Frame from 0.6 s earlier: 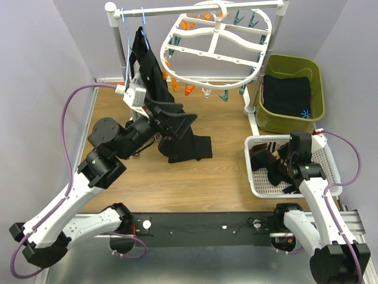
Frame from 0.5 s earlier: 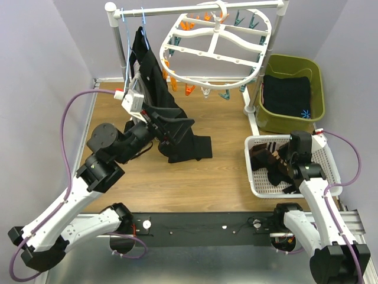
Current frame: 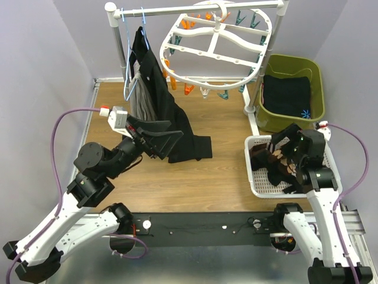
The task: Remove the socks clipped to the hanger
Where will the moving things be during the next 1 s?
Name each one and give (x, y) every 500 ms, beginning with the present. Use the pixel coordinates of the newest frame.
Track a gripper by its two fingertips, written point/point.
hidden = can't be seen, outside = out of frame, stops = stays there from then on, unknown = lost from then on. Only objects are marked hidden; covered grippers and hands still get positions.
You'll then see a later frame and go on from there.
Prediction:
robot's left gripper: (171, 121)/(182, 131) (171, 145)/(178, 154) (172, 164)/(173, 174)
robot's right gripper: (273, 134)/(288, 148) (211, 152)/(224, 150) (221, 174)/(229, 169)

